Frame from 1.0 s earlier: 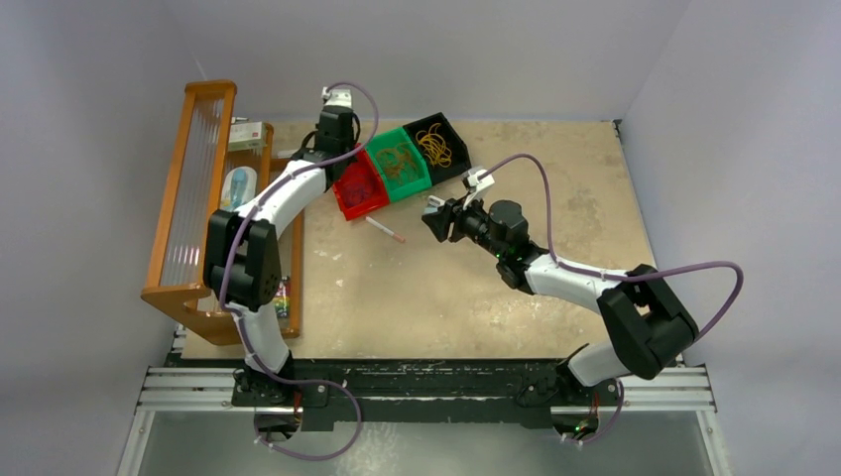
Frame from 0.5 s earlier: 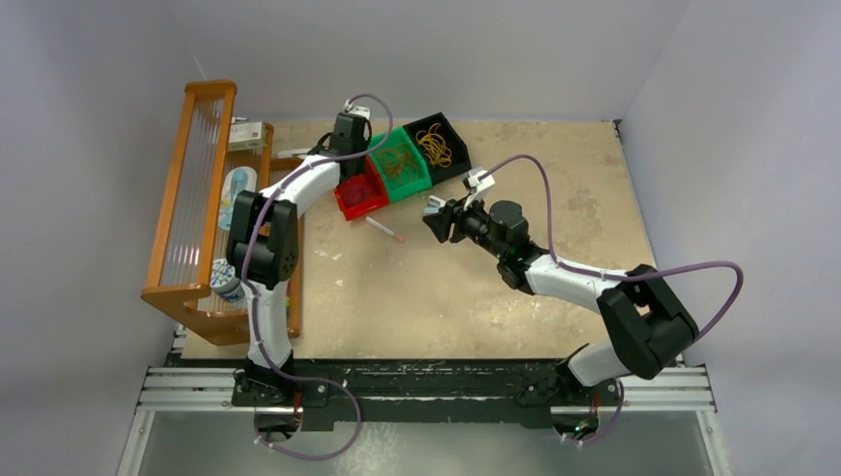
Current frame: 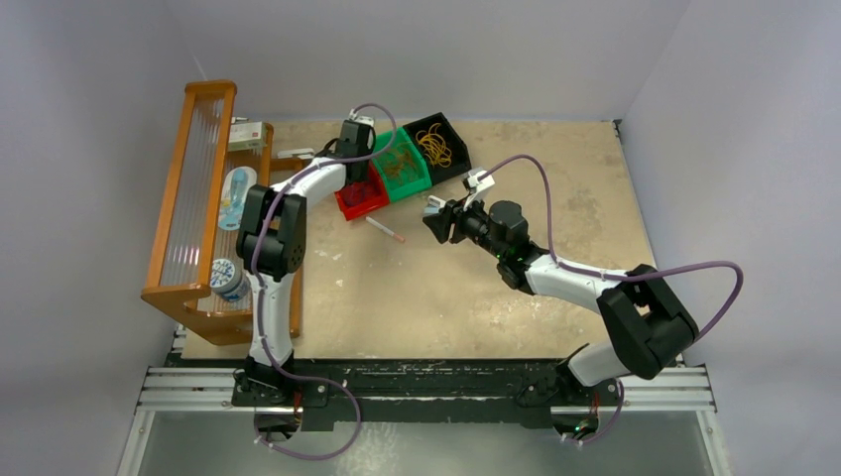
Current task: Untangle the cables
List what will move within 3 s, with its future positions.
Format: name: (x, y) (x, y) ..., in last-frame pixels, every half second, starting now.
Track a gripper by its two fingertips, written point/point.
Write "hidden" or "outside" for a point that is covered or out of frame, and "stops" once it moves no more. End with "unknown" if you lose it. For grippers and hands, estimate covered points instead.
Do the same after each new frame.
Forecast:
robot's left gripper: (354, 175)/(356, 175) (352, 178)/(353, 179) (347, 170)/(356, 170) (340, 158)/(355, 158) (316, 144)/(338, 140) (299, 186)/(328, 178) (291, 211)/(321, 201)
robot's right gripper: (424, 217)/(438, 210) (425, 219)/(439, 211) (426, 220)/(440, 212) (425, 220)/(440, 212) (456, 175)/(481, 165) (513, 180)/(553, 179) (536, 203)/(577, 211)

